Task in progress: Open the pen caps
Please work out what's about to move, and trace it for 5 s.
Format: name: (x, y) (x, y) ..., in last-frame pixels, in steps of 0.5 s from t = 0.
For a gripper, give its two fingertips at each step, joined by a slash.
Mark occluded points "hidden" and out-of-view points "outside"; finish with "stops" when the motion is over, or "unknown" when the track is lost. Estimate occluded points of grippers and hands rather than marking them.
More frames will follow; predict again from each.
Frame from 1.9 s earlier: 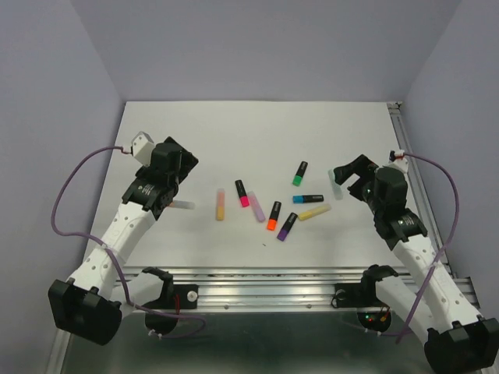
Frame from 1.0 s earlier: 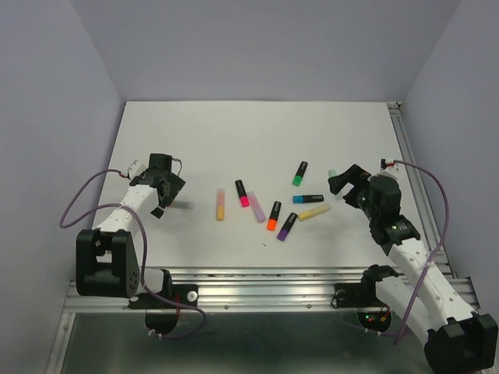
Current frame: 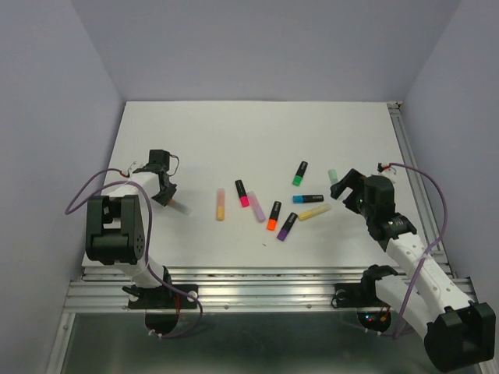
grey highlighter with orange tip: (179, 206) (195, 198) (244, 187) (271, 191) (276, 195) (273, 214) (282, 192) (287, 162) (283, 147) hidden hidden
salmon-orange cap: (168, 201) (172, 197) hidden (266, 176) (271, 175) hidden hidden hidden hidden (258, 151) (258, 151)
robot's left gripper: (167, 202)/(169, 199) (175, 199)/(178, 195) (238, 172)/(243, 170) (266, 179)/(271, 177) (270, 177)/(275, 175) (279, 157)/(284, 154) (260, 133)/(265, 131) (255, 141)/(260, 139) (256, 147)/(261, 146) (254, 152)/(262, 151) (242, 144)/(265, 141)
robot's right gripper: (333, 186)/(354, 198) (323, 189)/(345, 198) (279, 212)/(294, 206) (266, 209)/(281, 201) (275, 198)/(275, 198) (276, 212)/(277, 212) (278, 216)/(280, 216) (286, 160)/(289, 160) (283, 153)/(286, 154) (282, 154)/(288, 155) (277, 143)/(300, 146)

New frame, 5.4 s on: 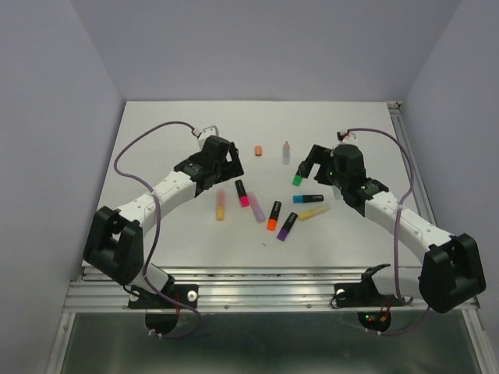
pastel peach highlighter: (221, 204) (221, 204) (222, 203) (237, 191) (246, 185) (248, 183) (237, 167) (219, 147) (216, 163) (217, 166) (219, 168)
yellow-orange cap: (220, 215) (220, 215) (224, 213) (240, 203) (250, 198) hidden hidden (244, 231) (260, 176) (255, 168) (250, 160)
robot's left gripper: (215, 177)/(238, 170) (210, 206)/(230, 200) (221, 199)/(222, 198) (226, 180)/(230, 178) (243, 183)/(247, 180) (244, 181)/(248, 178) (241, 177)/(245, 173) (213, 144)/(217, 139) (213, 165)/(217, 161) (216, 173)/(220, 170) (216, 173)/(220, 170)
robot's right gripper: (300, 165)/(324, 171) (305, 183)/(328, 189) (299, 184)/(321, 188) (278, 200)/(291, 197) (249, 204)/(263, 200) (243, 200)/(251, 199) (244, 200)/(247, 199) (240, 242)/(242, 241) (257, 178)/(261, 178) (254, 161)/(258, 161) (252, 157)/(257, 156)

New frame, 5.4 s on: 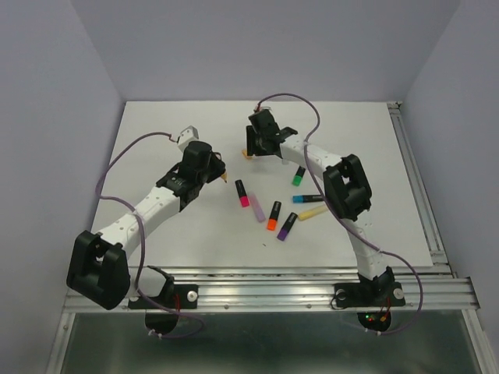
pastel peach highlighter: (220, 170) (253, 147) (283, 138) (281, 143) (279, 145) stops
robot's left gripper: (218, 167)/(223, 164) (257, 140)/(262, 139) (283, 135)/(288, 135) (279, 141)/(284, 141) (276, 141)/(288, 142) (271, 142)/(289, 142) (232, 168)/(255, 164) (232, 192)/(251, 187) (234, 201)/(251, 197) (234, 201)/(249, 197) (234, 202)/(248, 199)
robot's right gripper: (250, 152)/(263, 151) (314, 150)/(338, 161) (323, 169)/(347, 181) (323, 169)/(347, 181) (324, 172)/(349, 184) (326, 170)/(350, 183) (325, 180)/(349, 191) (325, 184)/(350, 195) stops

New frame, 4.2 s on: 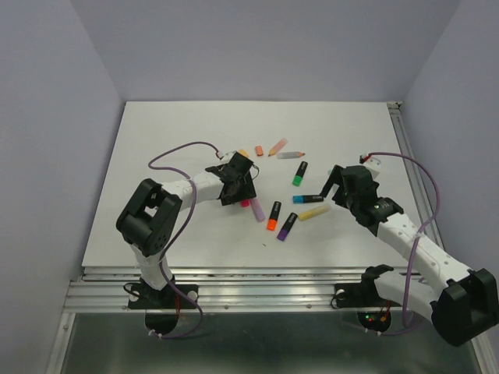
black highlighter with pink tip: (242, 193) (242, 193) (243, 193) (240, 195) (236, 198) hidden (270, 183) (274, 181) (279, 179) (280, 179) (277, 186)
bright pink cap: (244, 202) (244, 202) (243, 202) (240, 204) (234, 207) hidden hidden hidden hidden hidden hidden
robot's left gripper: (234, 201)/(251, 197) (234, 201)/(248, 197) (234, 202)/(247, 199) (235, 201)/(244, 200) (236, 201)/(243, 200) (230, 189)/(238, 188) (257, 190)/(265, 191) (269, 187)/(277, 188) (274, 188)/(282, 190) stops
robot's right gripper: (325, 187)/(350, 197) (325, 188)/(350, 198) (325, 189)/(350, 199) (326, 190)/(351, 200) (326, 188)/(351, 198) (306, 172)/(326, 177) (282, 158)/(298, 166) (266, 163)/(282, 170) (263, 169)/(274, 174) (267, 173)/(270, 174) (270, 173)/(272, 174)

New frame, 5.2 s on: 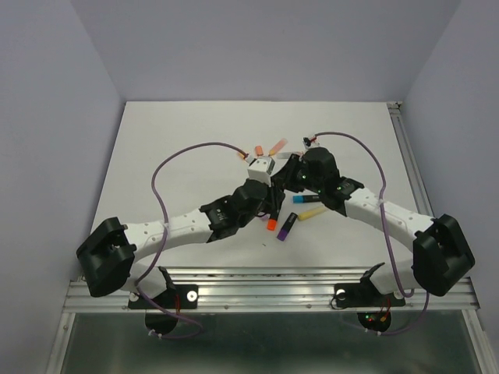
black highlighter with pink tip: (275, 189) (287, 220) (283, 201) (285, 190) (290, 185) (295, 181) (291, 187) (288, 184) (286, 184) (276, 175) (283, 153)
robot's left gripper: (277, 194)/(284, 196) (276, 253)/(283, 256) (276, 213)/(284, 215) (283, 194)/(291, 196) (287, 191)/(295, 194) (288, 189)/(296, 192) (269, 193)/(289, 200) (286, 197)/(298, 209) (293, 201)/(296, 204) (286, 199)/(288, 200) (283, 222)/(284, 224)
robot's right gripper: (271, 176)/(274, 177) (317, 112)/(317, 112) (298, 149)/(302, 150) (283, 168)/(293, 170) (278, 174)/(284, 176) (281, 176)/(283, 176) (277, 178)/(279, 178) (272, 179)/(273, 179) (269, 183)/(269, 182) (263, 176)/(264, 175) (305, 103)/(307, 104)

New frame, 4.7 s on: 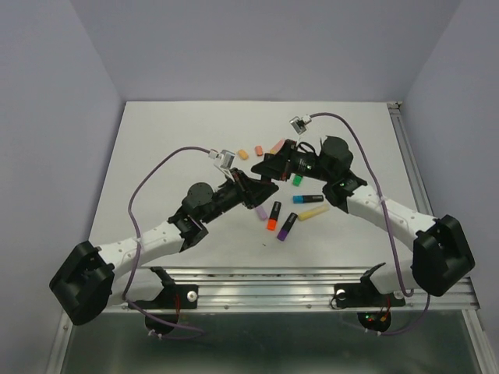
black highlighter with pink tip: (267, 168) (297, 140) (315, 127) (313, 136) (311, 140) (309, 142) stops
robot's left gripper: (276, 186)/(278, 187) (283, 226)/(284, 228) (266, 166)/(270, 166) (230, 145)/(234, 145) (225, 149)/(229, 148) (228, 153)/(232, 152) (229, 154)/(240, 152) (223, 145)/(245, 141) (236, 193)/(259, 187) (245, 210)/(268, 205) (250, 213)/(268, 209)
robot's right gripper: (255, 164)/(256, 163) (319, 105)/(321, 106) (312, 123)/(314, 124) (307, 135)/(309, 136) (304, 137)/(307, 138) (305, 140)/(308, 141) (303, 142)/(312, 144) (311, 116)/(334, 123) (324, 171)/(345, 182) (326, 178)/(346, 190) (330, 178)/(350, 191)

